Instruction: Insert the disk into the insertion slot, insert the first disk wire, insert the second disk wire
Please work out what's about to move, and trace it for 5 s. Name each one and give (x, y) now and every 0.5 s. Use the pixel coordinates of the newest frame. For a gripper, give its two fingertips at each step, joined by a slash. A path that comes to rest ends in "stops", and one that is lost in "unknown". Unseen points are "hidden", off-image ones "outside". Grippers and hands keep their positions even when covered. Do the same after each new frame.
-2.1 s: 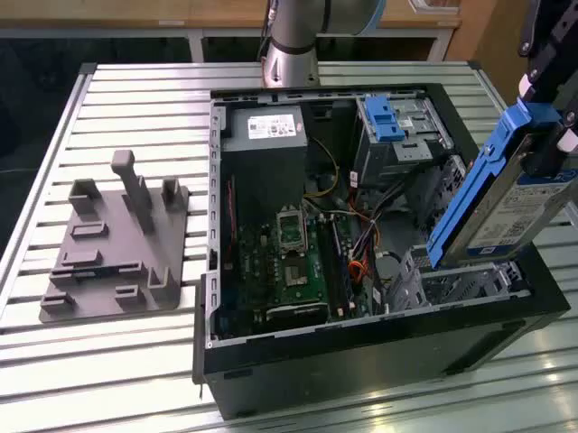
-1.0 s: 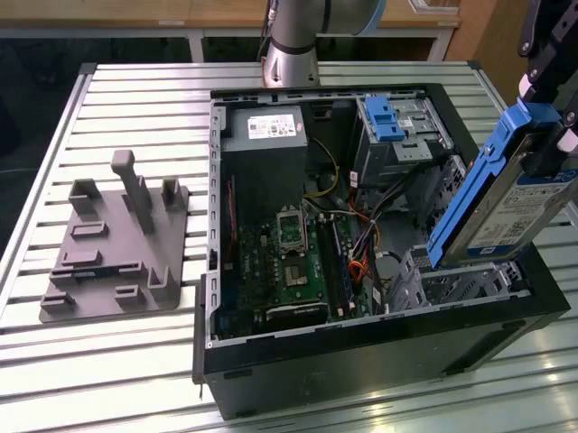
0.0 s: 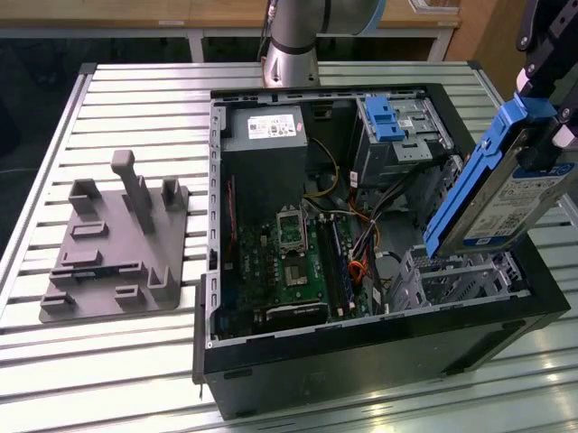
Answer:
hard disk in blue caddy: (513, 182) (513, 181) (514, 179) (514, 177) (515, 176) (516, 176) (516, 176) (517, 175) (517, 174) (515, 172) (512, 170)

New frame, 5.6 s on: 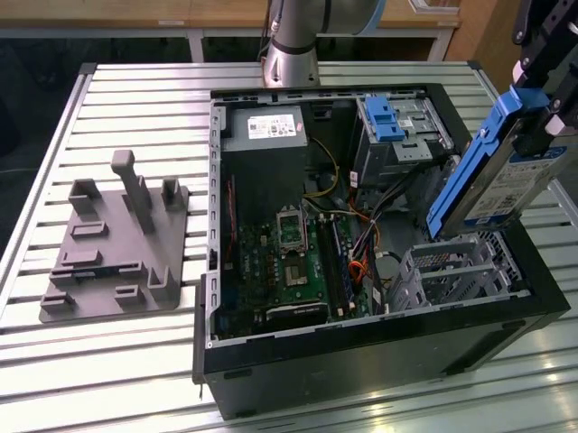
hard disk in blue caddy: (509, 168) (507, 172) (505, 176) (502, 180) (500, 183) (499, 186) (497, 189) (496, 191) (495, 193) stops
gripper: (506, 109)/(524, 131) (504, 114)/(522, 135) (502, 118)/(519, 140) (500, 122)/(517, 143) (498, 125)/(515, 146) (496, 128)/(513, 149) (494, 132)/(511, 153) (493, 134)/(509, 155) (492, 137)/(509, 158) stops

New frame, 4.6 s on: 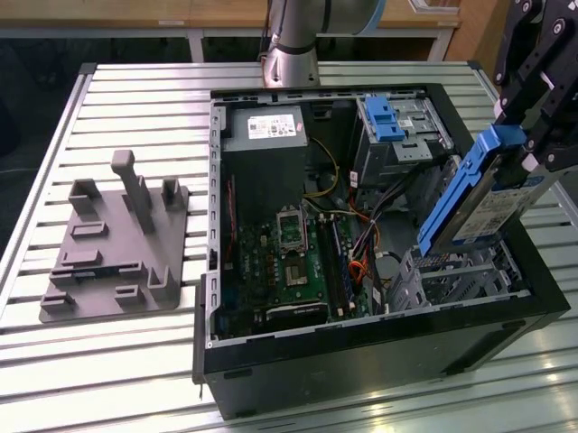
hard disk in blue caddy: (494, 195) (494, 195) (494, 197) (495, 198) (494, 201) (492, 203) (491, 205) (490, 208) (489, 211) (488, 214) (486, 216)
gripper: (492, 139)/(508, 160) (492, 139)/(508, 160) (492, 140)/(509, 161) (493, 142)/(509, 163) (492, 144)/(508, 165) (491, 147)/(508, 168) (491, 149)/(507, 170) (490, 152)/(506, 173) (490, 154)/(506, 175) (489, 157)/(505, 178) (488, 160)/(504, 181)

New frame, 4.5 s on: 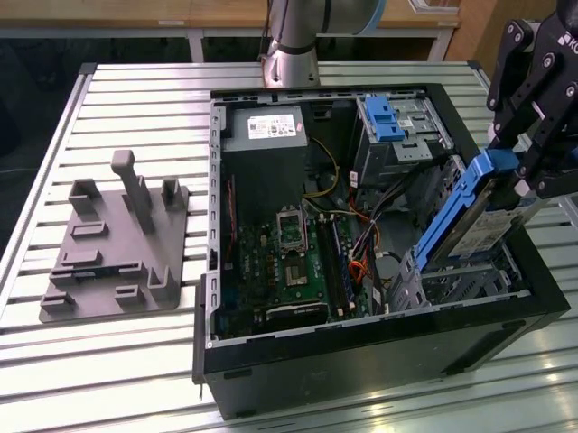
hard disk in blue caddy: (488, 214) (486, 216) (485, 218) (483, 218) (482, 218) (480, 220) (478, 225) (475, 229) (472, 234) (469, 239) (465, 244)
gripper: (489, 157)/(505, 178) (488, 160)/(504, 181) (487, 162)/(503, 183) (485, 163)/(501, 184) (483, 162)/(498, 182) (480, 162)/(496, 183) (479, 166)/(494, 186) (476, 170)/(491, 191) (474, 175)/(488, 196) (471, 181)/(485, 201) (468, 186)/(482, 206)

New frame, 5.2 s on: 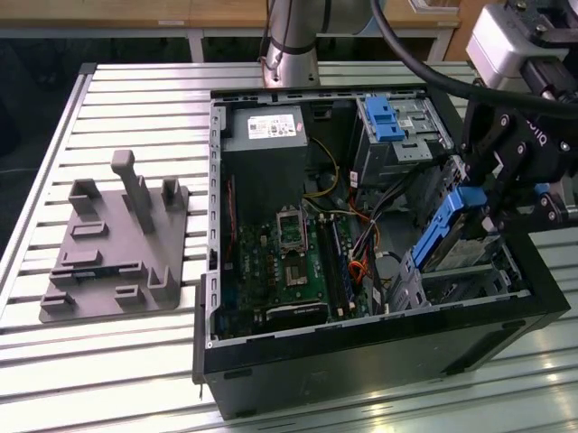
hard disk in blue caddy: (463, 245) (441, 274) (428, 290) stops
gripper: (467, 188)/(481, 208) (463, 185)/(483, 214) (462, 183)/(485, 216) (462, 183)/(486, 217) (462, 183)/(486, 217) (463, 183)/(486, 217) (470, 182)/(493, 215) (481, 178)/(505, 210) (483, 171)/(507, 202) (482, 164)/(505, 194) (476, 157)/(498, 186)

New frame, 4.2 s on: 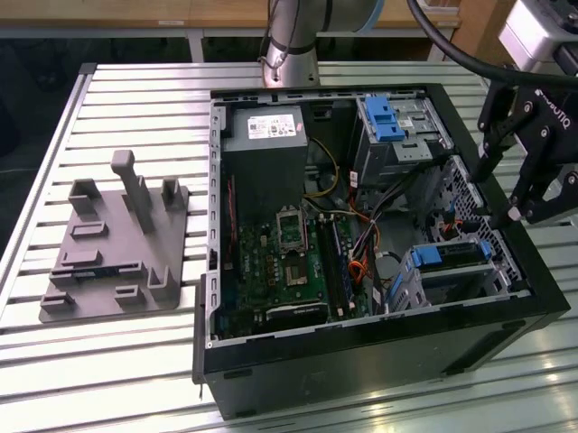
gripper: (483, 168)/(506, 199) (480, 161)/(503, 191) (474, 154)/(496, 183) (475, 157)/(497, 186) (477, 163)/(500, 190) (480, 168)/(503, 195) (482, 173)/(505, 199) (482, 179)/(504, 202) (485, 189)/(498, 203) (483, 190)/(496, 203) (481, 191)/(493, 205)

